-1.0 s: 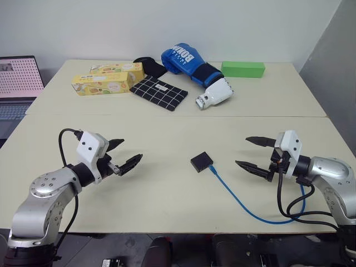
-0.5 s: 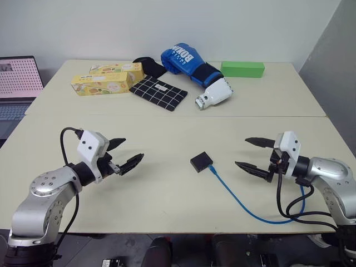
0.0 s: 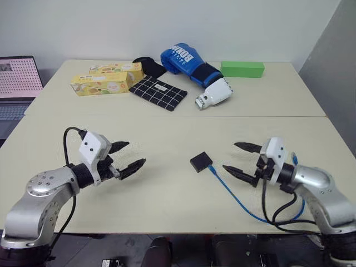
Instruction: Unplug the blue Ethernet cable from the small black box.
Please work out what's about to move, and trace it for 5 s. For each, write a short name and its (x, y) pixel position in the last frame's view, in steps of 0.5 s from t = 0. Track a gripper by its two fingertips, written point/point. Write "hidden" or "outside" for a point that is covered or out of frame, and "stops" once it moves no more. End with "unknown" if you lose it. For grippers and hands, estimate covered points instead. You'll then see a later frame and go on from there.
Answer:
small black box: (201, 162) (201, 162) (201, 162) (204, 158) (190, 150) (177, 150) (177, 153) (176, 156) (176, 158) (176, 160) (176, 162)
blue Ethernet cable: (265, 197) (265, 197) (265, 197) (268, 194) (264, 177) (259, 168) (257, 169) (256, 169) (255, 170) (255, 172) (255, 173)
left gripper: (130, 143)/(146, 159) (146, 162)/(155, 186) (155, 169)/(160, 197) (159, 159)/(165, 185) (168, 140)/(178, 157) (178, 141)/(182, 152) (178, 144)/(181, 154) (178, 147)/(180, 155) (179, 150)/(180, 157) (179, 153)/(180, 160) (180, 155)/(181, 163)
right gripper: (234, 144)/(222, 166) (225, 157)/(211, 173) (218, 162)/(209, 171) (216, 160)/(214, 164) (204, 144)/(204, 149) (192, 141)/(192, 146) (194, 140)/(194, 152) (196, 138)/(196, 157) (199, 141)/(198, 165) (193, 146)/(191, 164) (189, 151)/(188, 162)

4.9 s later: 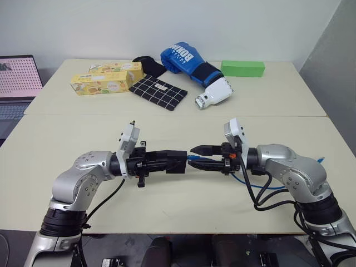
small black box: (176, 162) (176, 163) (177, 164) (179, 163) (179, 162) (180, 164) (172, 171) (166, 161) (144, 138) (130, 131) (129, 136)
blue Ethernet cable: (255, 173) (255, 174) (256, 175) (257, 174) (257, 174) (258, 175) (262, 177) (274, 172) (280, 170) stops
left gripper: (180, 155)/(181, 163) (179, 156)/(180, 163) (180, 157)/(181, 165) (181, 155)/(183, 163) (182, 155)/(183, 162) (182, 156)/(184, 164) (175, 163)/(176, 171) (169, 152)/(170, 160) (144, 130)/(149, 136) (126, 126)/(136, 130) (121, 135)/(139, 138)
right gripper: (190, 150)/(187, 162) (189, 154)/(188, 160) (194, 153)/(193, 162) (192, 154)/(190, 164) (190, 155)/(189, 163) (191, 159)/(190, 163) (200, 160)/(199, 165) (222, 141)/(219, 145) (220, 124)/(212, 136) (197, 128)/(189, 147) (194, 135)/(187, 154)

